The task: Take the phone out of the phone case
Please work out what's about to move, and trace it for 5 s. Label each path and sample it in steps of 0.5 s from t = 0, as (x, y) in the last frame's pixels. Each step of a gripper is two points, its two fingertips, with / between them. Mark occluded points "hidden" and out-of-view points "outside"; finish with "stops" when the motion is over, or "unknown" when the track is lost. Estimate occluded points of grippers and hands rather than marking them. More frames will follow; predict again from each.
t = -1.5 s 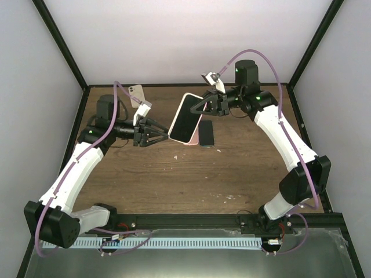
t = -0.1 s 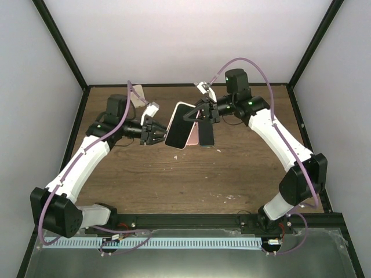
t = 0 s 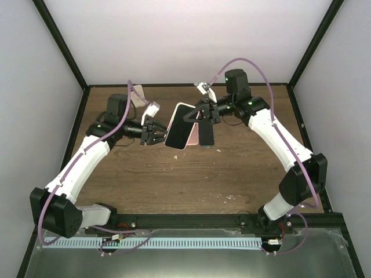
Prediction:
black-screen phone with silver edge: (181, 126) (180, 131) (178, 135) (177, 139) (171, 129) (161, 117) (158, 114) (157, 114) (157, 114) (156, 115) (156, 116)
cream phone case: (181, 126) (180, 131) (178, 135) (176, 139) (170, 129) (161, 119) (157, 116) stops
robot's left gripper: (174, 133)/(174, 136) (177, 137)/(177, 140) (177, 139)/(178, 141) (176, 141)/(176, 143) (170, 132)/(170, 132) (161, 121)/(161, 120) (156, 117)/(157, 117) (156, 117)/(157, 116) (156, 117)/(156, 116) (156, 117)/(156, 117) (156, 120)/(156, 119)
robot's right gripper: (184, 120)/(183, 119) (183, 126)/(182, 125) (182, 129)/(181, 128) (179, 133)/(178, 133) (175, 123)/(174, 120) (184, 107)/(189, 99) (166, 123)/(173, 108) (160, 130)/(165, 115) (161, 125)/(164, 114) (159, 122)/(160, 118) (159, 117)/(159, 115)

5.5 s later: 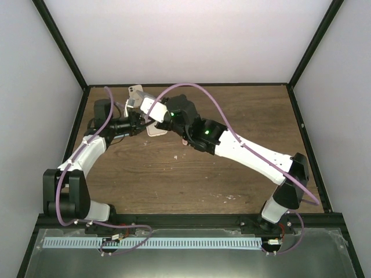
black-screen phone with silver edge: (152, 103) (178, 91) (193, 90) (192, 91) (192, 92) (193, 92) (193, 90) (170, 105) (155, 110) (150, 112) (150, 112)
cream phone case: (155, 118) (154, 121) (163, 131) (170, 132) (174, 132) stops
robot's left gripper: (155, 121)/(155, 120) (153, 124)/(154, 124) (161, 135)/(162, 134) (169, 135)/(169, 135) (172, 134)/(174, 132) (165, 134)/(176, 128) (146, 120)/(158, 113) (133, 109)/(138, 99) (139, 112)/(140, 103) (145, 110)/(145, 107) (145, 110)/(145, 109)
robot's right gripper: (155, 103)/(156, 101) (180, 91)/(181, 90) (197, 90)/(199, 88) (198, 91)/(199, 89) (197, 91)/(198, 90) (198, 91)/(199, 89) (196, 91)/(198, 90) (171, 108)/(171, 107) (156, 118)/(156, 117) (151, 122)/(152, 121) (153, 129)/(153, 120)

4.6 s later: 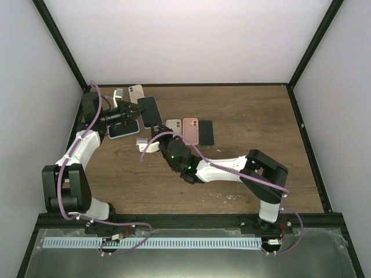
black-screen phone with silver edge: (150, 112) (150, 112) (150, 111) (159, 107) (168, 104) (175, 104) (189, 104) (202, 105) (214, 114) (220, 124) (223, 130)
robot's left gripper: (145, 109)/(145, 108) (144, 110)/(144, 109) (143, 107)/(144, 106) (155, 101)/(155, 100) (163, 97)/(164, 97) (166, 98)/(166, 98) (151, 98)/(164, 101) (125, 95)/(146, 100) (134, 100)/(152, 108) (136, 101)/(153, 109) (138, 103)/(155, 111)
robot's right gripper: (152, 122)/(152, 121) (154, 134)/(154, 119) (155, 126)/(165, 102) (175, 111)/(183, 99) (173, 112)/(174, 109) (173, 111)/(173, 111) (181, 109)/(181, 109) (202, 111)/(203, 110) (226, 124)/(226, 124) (225, 132)/(226, 132) (225, 135)/(225, 135)

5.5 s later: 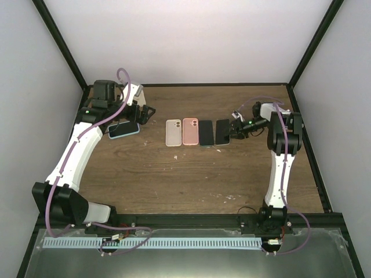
phone in light blue case: (123, 129) (123, 129) (123, 129) (123, 129) (123, 129) (123, 129) (123, 132) (124, 139) (124, 140) (125, 141) (136, 143)
robot's left gripper: (138, 103)/(155, 111) (138, 103)/(155, 111) (135, 105)/(152, 113) (117, 113)/(132, 117) (109, 117)/(123, 118) (114, 117)/(127, 118) (127, 121)/(138, 123) (119, 133)/(129, 138) (116, 139)/(127, 149) (117, 140)/(128, 149) (128, 141)/(138, 151)
robot's right gripper: (223, 133)/(226, 137) (220, 132)/(225, 137) (218, 130)/(228, 135) (220, 125)/(231, 128) (220, 112)/(229, 112) (219, 110)/(228, 111) (219, 110)/(227, 111) (218, 101)/(224, 100) (206, 75)/(209, 77) (204, 63)/(204, 74) (205, 65)/(205, 80)

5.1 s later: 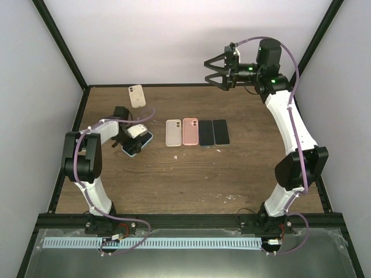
phone in light blue case: (137, 143) (140, 146) (149, 154) (162, 164) (171, 169) (171, 166) (171, 151) (174, 127) (182, 95) (181, 91) (179, 95)
robot's left gripper: (130, 141)/(139, 151) (135, 146)/(143, 157) (138, 143)/(143, 159) (158, 155)/(152, 173) (165, 157)/(157, 174) (166, 157)/(156, 172) (163, 149)/(153, 169) (147, 120)/(151, 145) (150, 108)/(164, 125) (170, 104)/(175, 112) (178, 101)/(179, 103)
robot's right gripper: (205, 65)/(205, 79) (209, 90)/(213, 94) (203, 119)/(207, 115) (186, 142)/(189, 136) (173, 164)/(174, 159) (173, 166)/(173, 165) (173, 162)/(174, 162) (183, 128)/(183, 128) (190, 99)/(190, 98) (189, 96)/(188, 95) (186, 95)/(185, 94)

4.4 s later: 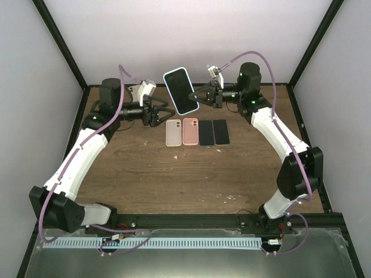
phone in light blue case: (181, 91) (179, 94) (178, 97) (181, 112) (184, 118) (187, 122) (191, 117) stops
robot's left gripper: (169, 104)/(175, 113) (178, 101)/(179, 103) (179, 103)/(179, 104) (180, 123)/(180, 125) (183, 133)/(184, 135) (182, 132)/(183, 135) (173, 131)/(175, 138) (174, 130)/(176, 135) (175, 129)/(177, 133) (175, 127)/(176, 130) (173, 123)/(174, 126)
robot's right gripper: (189, 96)/(189, 96) (186, 94)/(185, 94) (186, 96)/(185, 93) (187, 106)/(186, 99) (185, 119)/(185, 116) (185, 120)/(185, 118) (190, 113)/(189, 112) (190, 112)/(190, 111) (190, 111)/(190, 110) (190, 109)/(190, 108) (190, 106)/(190, 105)

